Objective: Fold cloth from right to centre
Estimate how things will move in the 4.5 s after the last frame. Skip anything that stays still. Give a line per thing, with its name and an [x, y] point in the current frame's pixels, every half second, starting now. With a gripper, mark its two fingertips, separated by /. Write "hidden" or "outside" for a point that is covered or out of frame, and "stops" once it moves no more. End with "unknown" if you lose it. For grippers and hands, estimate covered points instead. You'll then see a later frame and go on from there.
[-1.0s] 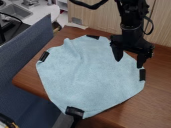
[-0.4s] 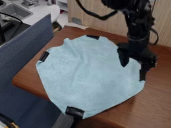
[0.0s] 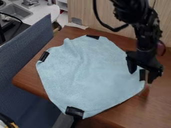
light blue cloth: [89, 75] [90, 75] [91, 75] [90, 74] [88, 72] [85, 73] [83, 73] stops
black robot gripper: [132, 74]/[150, 83] [136, 78]/[149, 85] [140, 80]/[146, 83] [136, 72]/[142, 74] [129, 56]/[134, 59] [99, 61]/[104, 63] [86, 72]/[90, 74] [84, 71]/[93, 74] [84, 65]/[98, 71] [91, 50]/[107, 57]

